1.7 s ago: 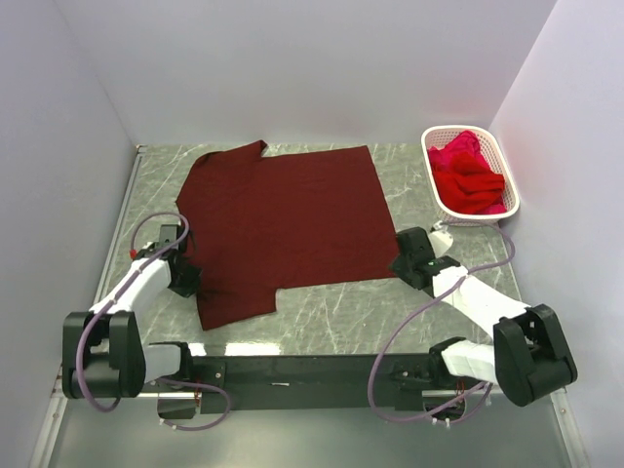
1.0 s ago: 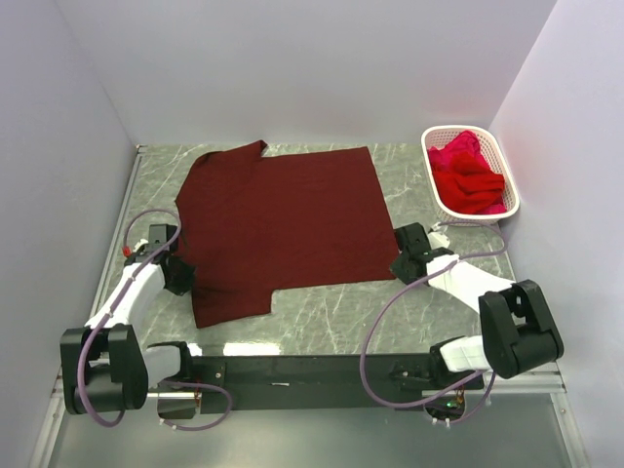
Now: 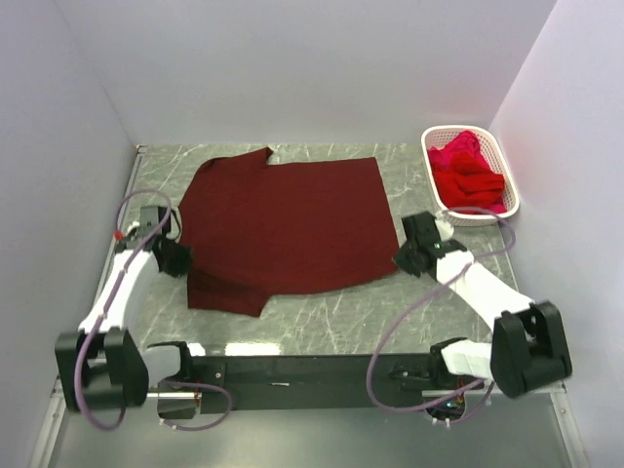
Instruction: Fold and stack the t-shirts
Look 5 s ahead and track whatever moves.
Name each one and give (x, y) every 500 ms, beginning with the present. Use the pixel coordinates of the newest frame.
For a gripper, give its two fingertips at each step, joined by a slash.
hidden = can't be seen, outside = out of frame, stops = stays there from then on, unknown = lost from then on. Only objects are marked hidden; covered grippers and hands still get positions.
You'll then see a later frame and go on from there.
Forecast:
dark red t-shirt: (280, 228) (279, 213) (279, 209) (279, 205) stops
robot's left gripper: (189, 266)/(189, 266) (192, 235)/(192, 235) (190, 226)/(190, 226) (189, 220)/(189, 220) (192, 212)/(192, 212) (189, 218)/(200, 197) (181, 245)/(188, 227) (180, 254)/(184, 238) (176, 254)/(179, 245) stops
robot's right gripper: (398, 263)/(398, 263) (389, 232)/(389, 232) (389, 228)/(389, 228) (388, 215)/(388, 215) (390, 212)/(390, 212) (382, 206)/(395, 214) (297, 214)/(313, 212) (255, 237)/(267, 229) (245, 242)/(257, 232) (250, 242)/(254, 239) (256, 227)/(256, 227)

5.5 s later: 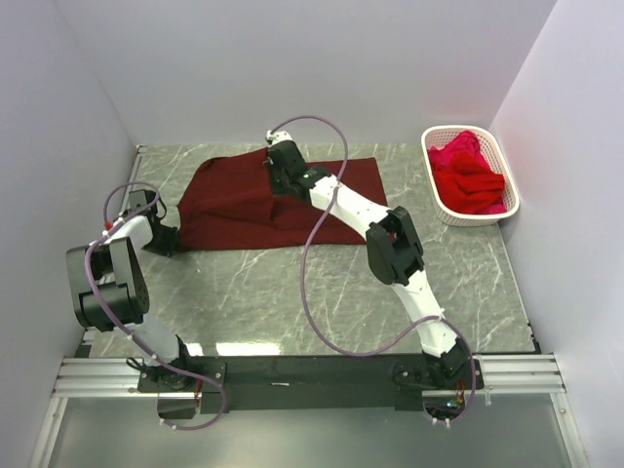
dark red t-shirt: (280, 203) (280, 203) (280, 203) (280, 203) (280, 203) (280, 203) (280, 208) (285, 231) (289, 241) stops
robot's left gripper: (175, 252)/(177, 244) (175, 252)/(177, 245) (174, 251)/(176, 246) (174, 248)/(175, 245) (174, 247)/(174, 245) (175, 247)/(175, 245) (173, 251)/(173, 249) (166, 269)/(167, 268) (162, 286)/(170, 270) (176, 213)/(189, 200) (248, 209)/(260, 205)
robot's right gripper: (273, 185)/(273, 185) (269, 185)/(280, 181) (359, 218)/(372, 220) (388, 244)/(399, 249) (387, 235)/(397, 241) (387, 236)/(393, 240) (393, 246)/(393, 246) (404, 276)/(404, 276) (403, 287)/(413, 294) (364, 226)/(377, 232) (279, 213)/(290, 215)

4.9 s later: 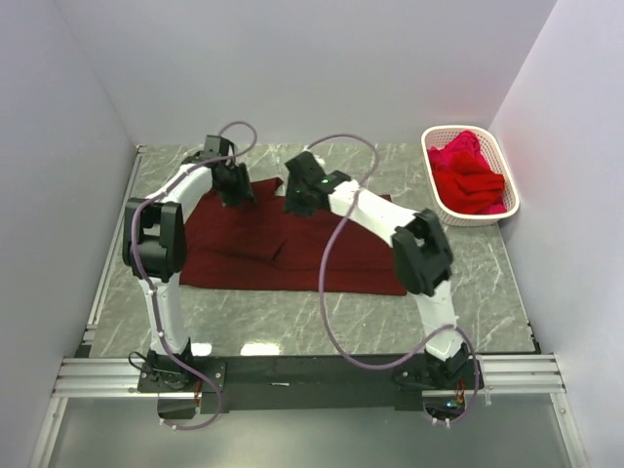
dark red t-shirt: (289, 241) (289, 241) (289, 241) (289, 241) (289, 241) (289, 241) (289, 241) (289, 241) (289, 241) (295, 245) (308, 253)
robot's left gripper: (244, 205)/(257, 200) (255, 230)/(267, 227) (254, 237)/(257, 236) (254, 237)/(254, 237) (251, 221)/(251, 221) (244, 213)/(244, 213) (242, 210)/(242, 210) (237, 207)/(244, 205) (219, 207)/(230, 202) (222, 227)/(232, 221) (236, 265)/(243, 258)
robot's right gripper: (283, 211)/(294, 213) (273, 231)/(284, 232) (271, 247)/(282, 248) (274, 243)/(274, 243) (268, 222)/(268, 222) (269, 220)/(269, 220) (266, 213)/(272, 212) (296, 212)/(310, 211) (317, 258)/(330, 257) (331, 273)/(344, 273) (353, 269)/(366, 275)

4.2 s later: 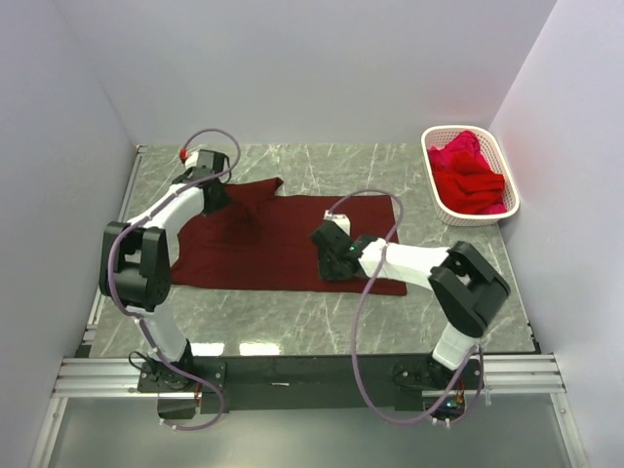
dark red t-shirt: (289, 241) (301, 249) (314, 257) (319, 264) stops
robot's left gripper: (214, 209)/(224, 204) (227, 253)/(235, 247) (250, 266)/(257, 260) (254, 283)/(266, 272) (241, 230)/(252, 220) (262, 233)/(271, 228) (266, 262)/(274, 259) (255, 259)/(264, 255) (241, 259)/(249, 255) (238, 267)/(245, 263) (238, 267)/(245, 263)
robot's right gripper: (322, 273)/(335, 272) (342, 272)/(356, 275) (361, 276)/(373, 284) (382, 297)/(395, 306) (335, 232)/(349, 236) (297, 213)/(310, 214) (282, 217)/(295, 217) (289, 251)/(301, 250) (286, 247)/(298, 246) (278, 259)/(291, 257) (276, 266)/(288, 264)

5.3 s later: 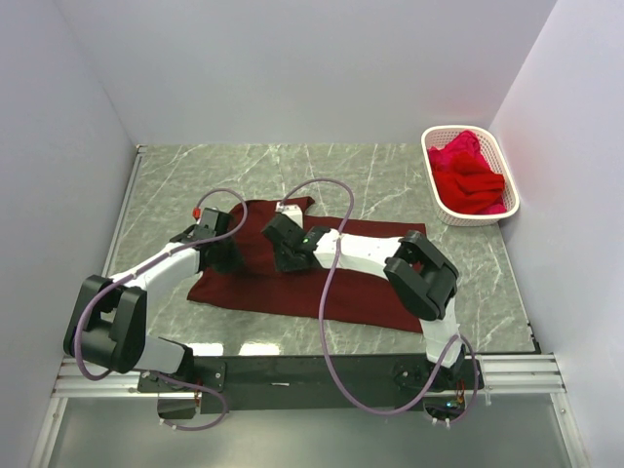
robot's left gripper: (237, 266)/(244, 263) (237, 267)/(243, 263) (237, 266)/(245, 262) (235, 240)/(244, 234) (234, 242)/(243, 236) (246, 225)/(253, 221) (252, 219)/(264, 212) (253, 226)/(266, 220) (258, 232)/(262, 231) (260, 232)/(260, 232) (239, 220)/(253, 216)
robot's right gripper: (280, 264)/(291, 262) (277, 264)/(287, 263) (276, 258)/(276, 258) (262, 220)/(262, 220) (265, 224)/(277, 220) (292, 211)/(303, 210) (276, 221)/(287, 219) (276, 229)/(282, 228) (281, 240)/(281, 240) (285, 233)/(290, 233) (288, 227)/(293, 227)

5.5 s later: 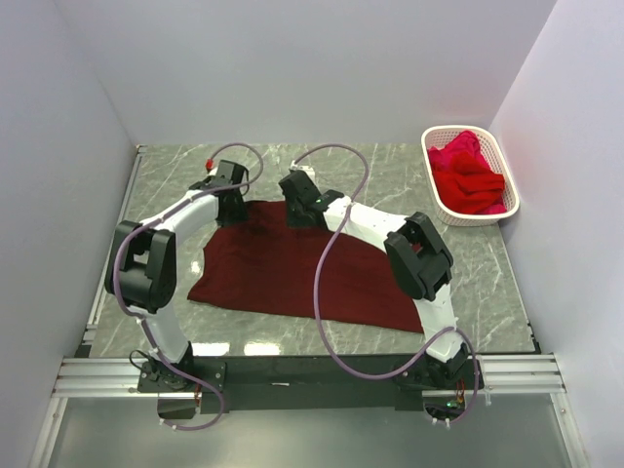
robot's left gripper: (230, 224)/(241, 220) (236, 230)/(247, 224) (227, 238)/(240, 228) (246, 231)/(250, 228) (245, 230)/(246, 230) (239, 233)/(239, 233) (240, 237)/(253, 238) (248, 247)/(257, 247) (246, 271)/(257, 269) (232, 238)/(242, 232) (241, 250)/(250, 241)
robot's right gripper: (289, 221)/(294, 221) (294, 230)/(300, 229) (295, 232)/(300, 231) (295, 234)/(301, 234) (295, 234)/(300, 234) (296, 236)/(301, 236) (294, 229)/(299, 229) (296, 231)/(301, 231) (293, 227)/(297, 227) (283, 228)/(288, 228) (283, 229)/(288, 228)

